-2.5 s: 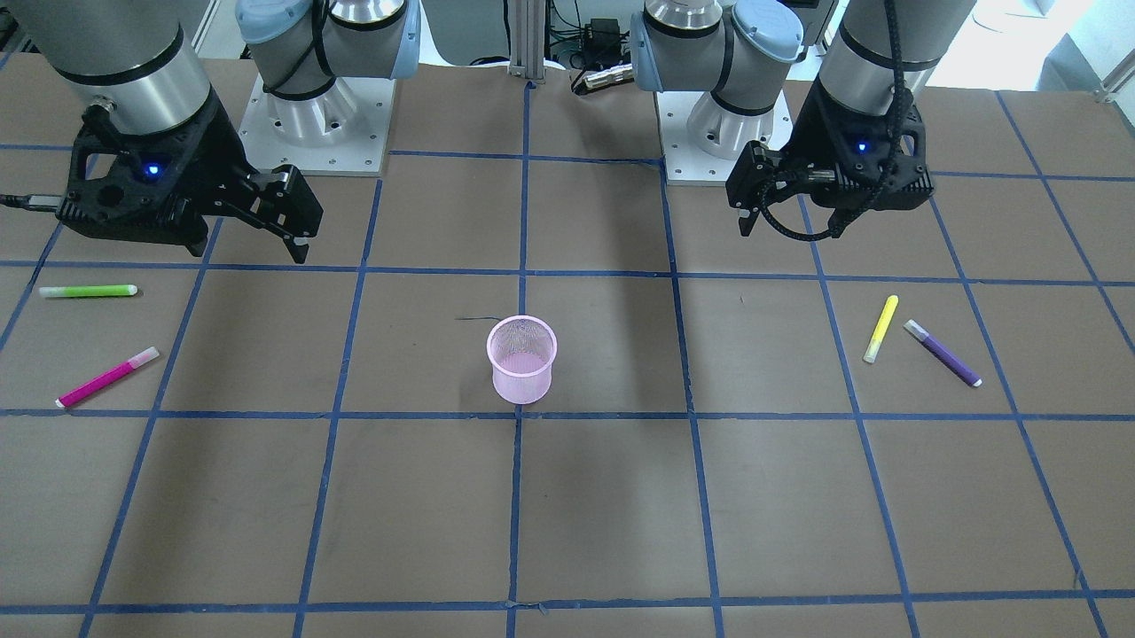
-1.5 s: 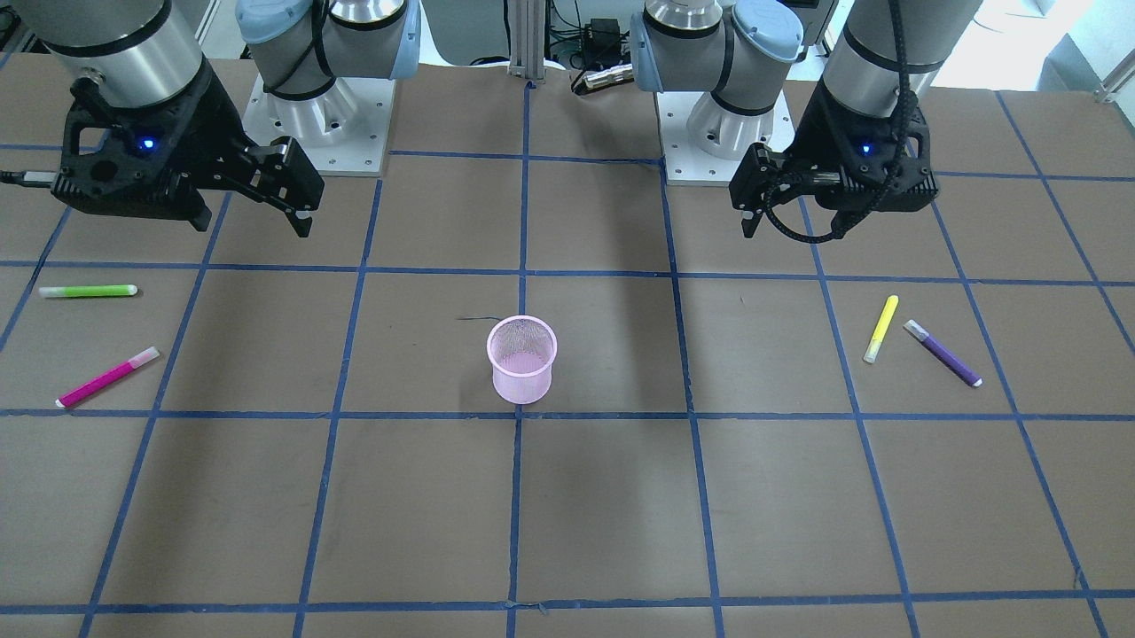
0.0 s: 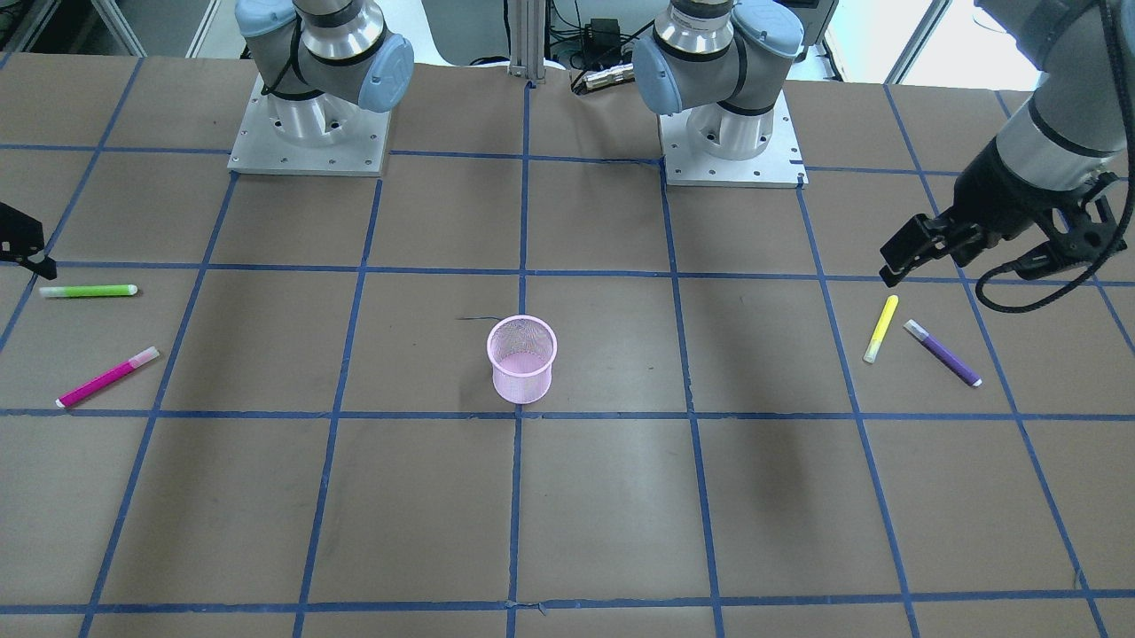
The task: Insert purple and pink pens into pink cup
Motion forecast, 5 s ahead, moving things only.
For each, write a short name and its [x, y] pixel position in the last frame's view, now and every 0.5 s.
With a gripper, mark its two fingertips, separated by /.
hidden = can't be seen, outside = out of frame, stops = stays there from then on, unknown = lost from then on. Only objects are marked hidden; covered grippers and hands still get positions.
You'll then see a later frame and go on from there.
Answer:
pink pen: [108, 378] [108, 378] [108, 378] [108, 378] [108, 378] [108, 378] [103, 378] [97, 378] [99, 373] [141, 360] [246, 348]
robot's left gripper: [949, 263]/[884, 281] [988, 278]/[931, 300] [1008, 295]/[952, 322] [1008, 320]/[957, 345] [1007, 337]/[961, 360] [998, 357]/[954, 376] [991, 366]/[950, 385] [983, 371]/[947, 387] [974, 373]/[949, 385] [968, 375]/[952, 382] [969, 378]/[961, 381]
robot's right gripper: [52, 272]/outside [10, 309]/outside [15, 336]/outside [53, 355]/[45, 418] [85, 360]/[96, 410] [91, 369]/[100, 410] [87, 377]/[94, 409] [84, 390]/[86, 399] [50, 377]/[50, 388] [99, 361]/[96, 373] [210, 343]/[208, 355]

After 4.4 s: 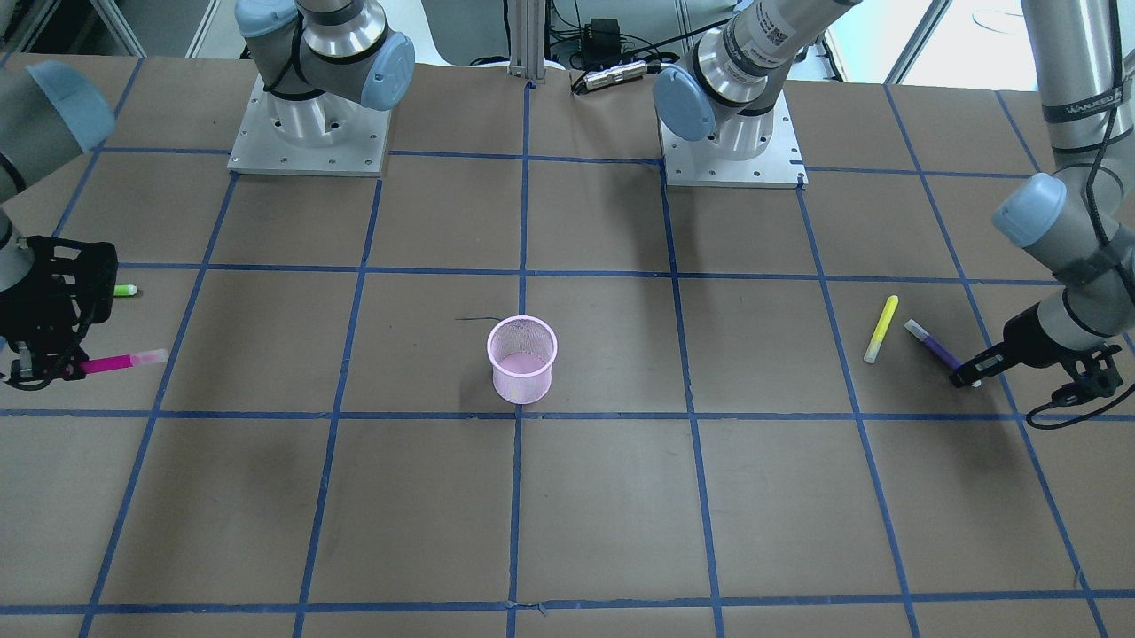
pink pen: [115, 363] [220, 351] [317, 340] [401, 329] [456, 325] [475, 332] [485, 340] [496, 347] [511, 352] stops
purple pen: [944, 353] [952, 352] [961, 357] [969, 374] [973, 383] [972, 384] [972, 385] [971, 387] [969, 394] [860, 396] [725, 396]
robot's left gripper: [970, 374]/[950, 383] [966, 378]/[959, 381] [1003, 377]/[995, 380] [1018, 401]/[1008, 404] [997, 413]/[987, 416] [994, 415]/[984, 417] [996, 415]/[986, 417] [997, 415]/[986, 417] [996, 419]/[986, 422] [913, 458]/[901, 462] [738, 449]/[726, 454]
robot's right gripper: [78, 366]/[76, 377] [182, 346]/[180, 359] [296, 336]/[294, 347] [397, 324]/[393, 335] [438, 307]/[436, 317] [456, 318]/[454, 328] [470, 334]/[468, 343] [472, 329]/[469, 351] [445, 303]/[428, 350] [369, 285]/[314, 338] [328, 279]/[241, 320]

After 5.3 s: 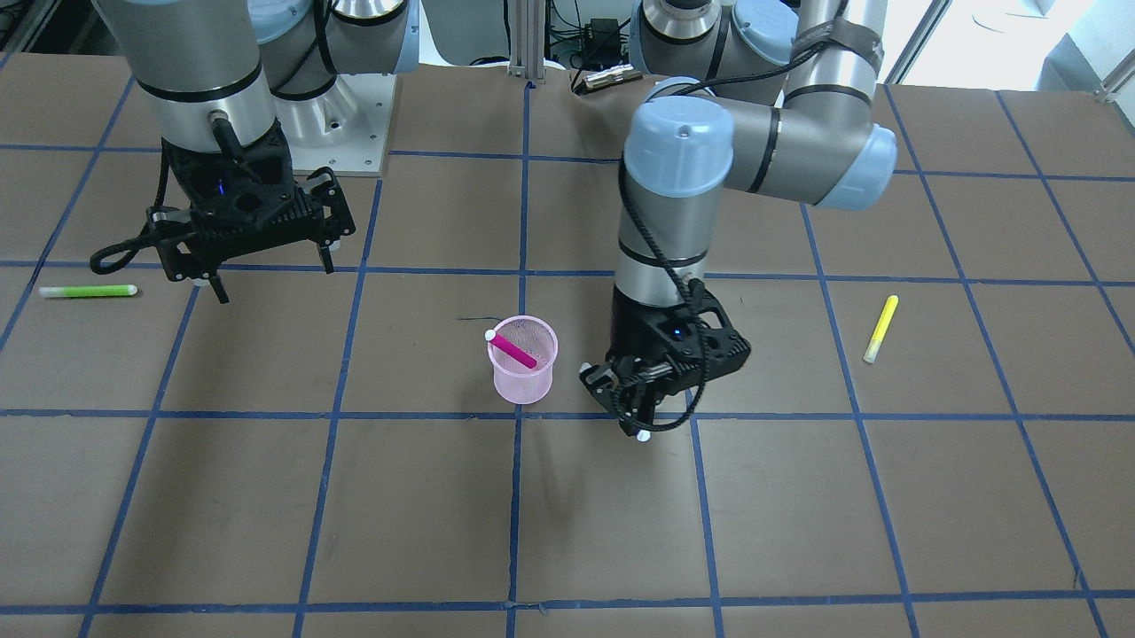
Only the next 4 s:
purple pen: [635, 397] [582, 374] [546, 359] [539, 358] [527, 364] stops
robot's left gripper: [644, 426]/[632, 431] [576, 393]/[564, 398] [559, 374]/[548, 378] [557, 369]/[545, 373] [551, 366]/[537, 371] [572, 349]/[511, 371] [595, 356]/[527, 376] [684, 367]/[607, 368] [799, 318]/[717, 313]
robot's right gripper: [325, 270]/[230, 297] [323, 259]/[224, 264] [326, 246]/[231, 243] stops

